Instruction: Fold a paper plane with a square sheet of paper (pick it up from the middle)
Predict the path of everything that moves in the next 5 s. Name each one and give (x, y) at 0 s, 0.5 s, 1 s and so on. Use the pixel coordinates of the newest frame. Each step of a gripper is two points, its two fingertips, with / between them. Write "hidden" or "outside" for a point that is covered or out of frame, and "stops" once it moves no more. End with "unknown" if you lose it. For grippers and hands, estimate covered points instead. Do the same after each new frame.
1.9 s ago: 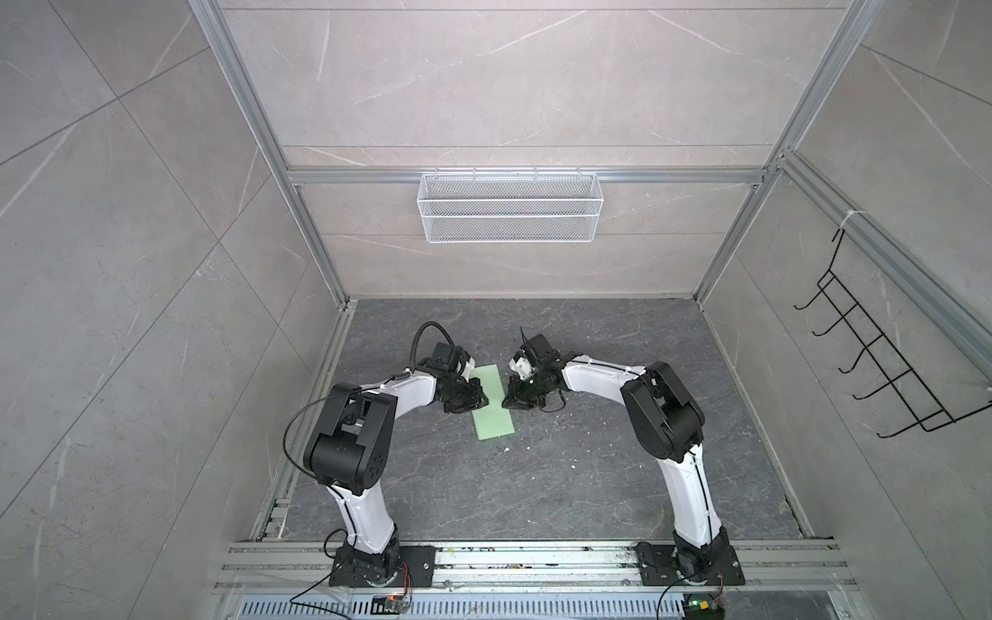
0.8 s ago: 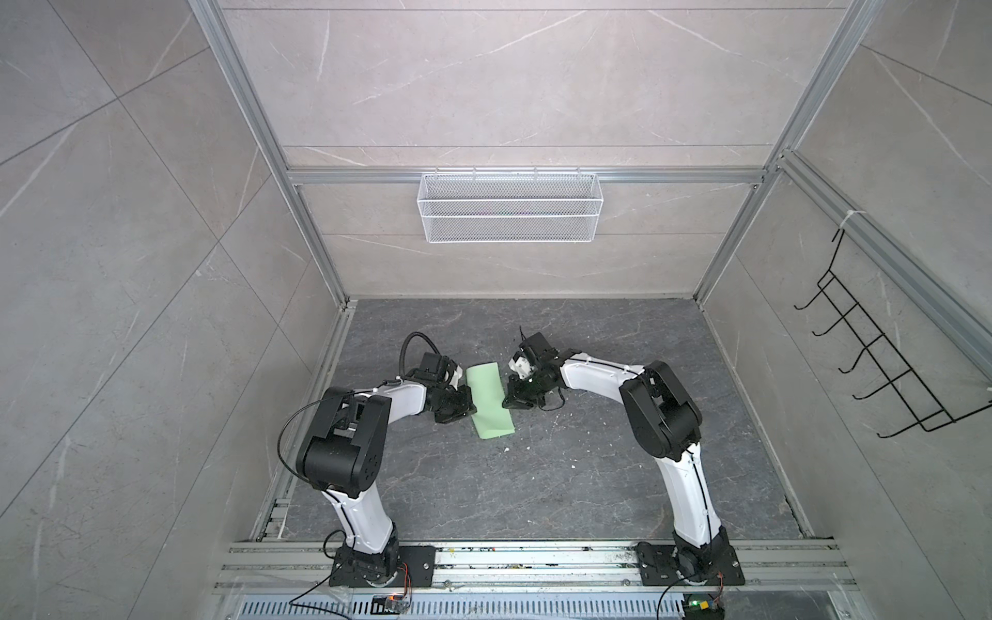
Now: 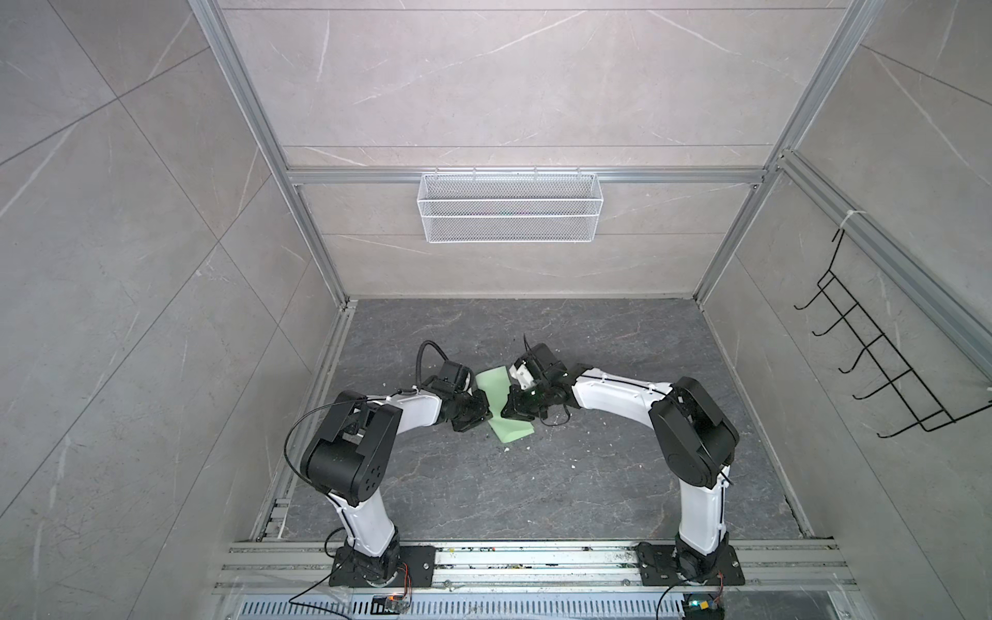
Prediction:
robot's left gripper: (491, 417)/(492, 417) (493, 418)/(494, 417) (493, 418)/(493, 418) (488, 412)/(490, 410) (483, 402)/(485, 400) (478, 387)/(480, 386) (479, 388)/(480, 387) (485, 388)/(487, 387) (480, 388)/(490, 383) (482, 402)/(491, 395) (488, 395)/(495, 390)
robot's right gripper: (502, 414)/(504, 415) (496, 427)/(498, 428) (500, 437)/(502, 437) (501, 437)/(503, 437) (501, 437)/(503, 438) (502, 437)/(504, 437) (503, 417)/(507, 418) (512, 380)/(522, 383) (520, 387)/(532, 390) (517, 394)/(526, 396) (520, 396)/(522, 396)

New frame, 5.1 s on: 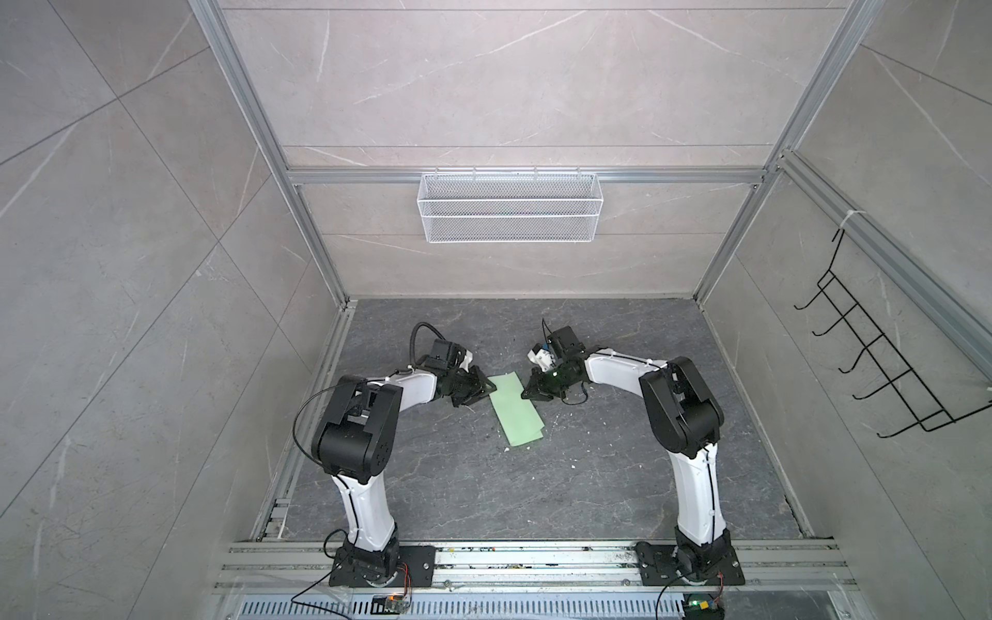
robot's left gripper: (490, 394)/(497, 389) (492, 399)/(500, 394) (497, 397)/(501, 395) (497, 400)/(502, 399) (496, 399)/(501, 398) (492, 399)/(500, 396) (503, 405)/(510, 401) stops
robot's right gripper: (522, 397)/(523, 397) (525, 399)/(525, 399) (523, 399)/(526, 399) (523, 397)/(527, 398) (526, 398)/(527, 398) (527, 399)/(528, 399) (533, 411)/(536, 413) (533, 395)/(537, 397) stops

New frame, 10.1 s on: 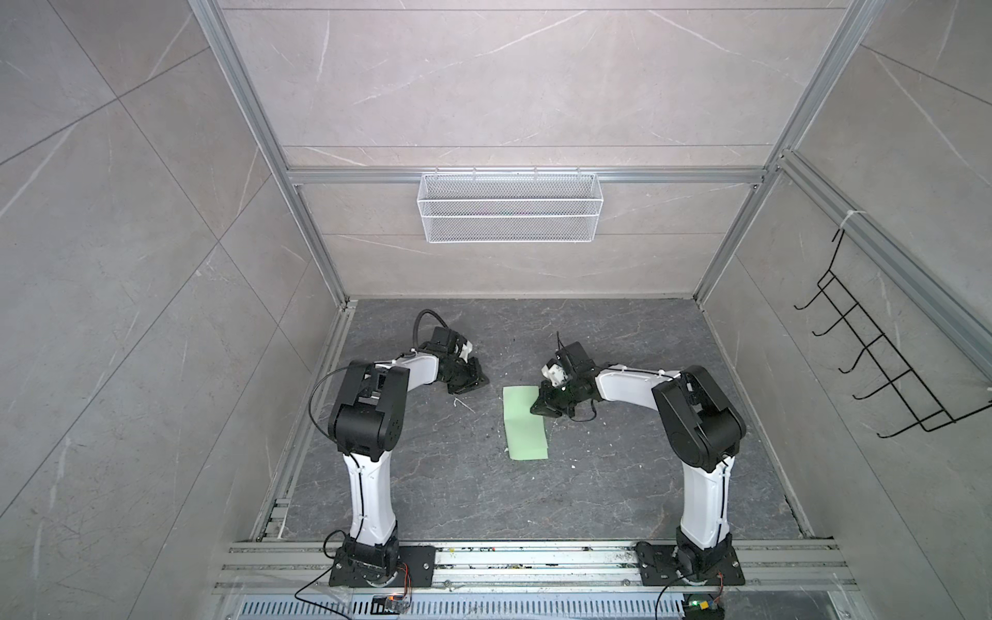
light green folded paper: (524, 423) (522, 414) stops
robot's left gripper: (486, 384)/(490, 382) (496, 420)/(507, 412) (501, 413)/(512, 407) (503, 385)/(506, 383) (500, 393)/(501, 393) stops
robot's right gripper: (532, 412)/(534, 412) (527, 401)/(529, 402) (522, 393)/(524, 393) (521, 392)/(523, 392) (522, 388)/(525, 388) (508, 407)/(509, 406) (502, 413)/(505, 412) (504, 421)/(508, 419) (507, 432)/(509, 431) (516, 444)/(519, 442) (514, 406)/(518, 406)

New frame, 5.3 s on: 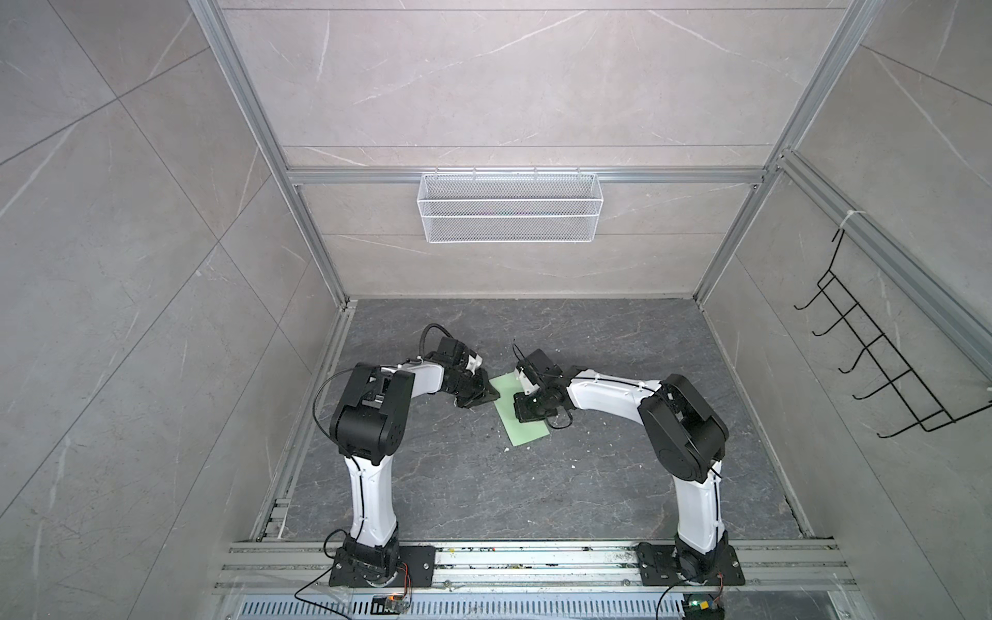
robot's left gripper: (498, 398)/(500, 396) (508, 412)/(509, 411) (508, 413)/(508, 412) (508, 403)/(512, 401) (513, 422)/(515, 421) (503, 413)/(506, 412) (489, 397)/(493, 393) (469, 386)/(476, 380) (480, 407)/(490, 397) (488, 409)/(499, 399) (489, 404)/(500, 394)
robot's right gripper: (516, 416)/(520, 415) (518, 415)/(522, 415) (514, 424)/(517, 424) (520, 437)/(523, 437) (521, 437)/(523, 437) (522, 437)/(524, 437) (522, 436)/(524, 436) (518, 431)/(524, 431) (529, 400)/(546, 401) (548, 420)/(564, 425) (545, 422)/(558, 427)

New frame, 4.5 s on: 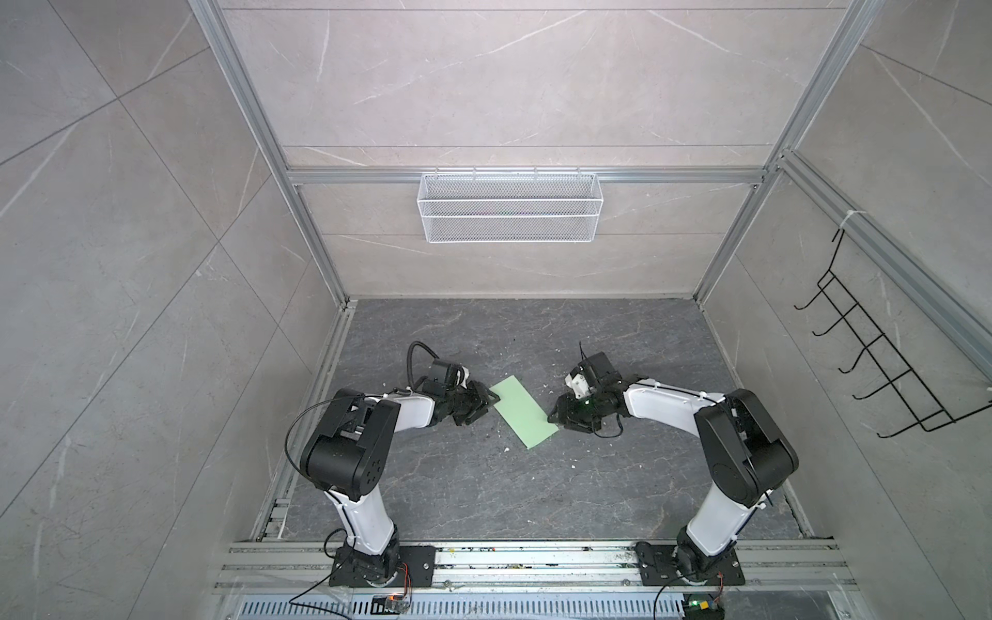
robot's left gripper: (488, 409)/(499, 399) (489, 404)/(500, 394) (498, 400)/(508, 391) (500, 402)/(509, 393) (499, 401)/(509, 393) (499, 401)/(509, 393) (503, 397)/(513, 389) (512, 394)/(522, 387) stops
robot's right gripper: (548, 420)/(564, 425) (545, 422)/(558, 427) (545, 421)/(555, 427) (543, 422)/(551, 427) (545, 425)/(551, 429) (545, 424)/(550, 428) (548, 424)/(548, 424) (544, 417)/(544, 417) (526, 413)/(527, 413) stops

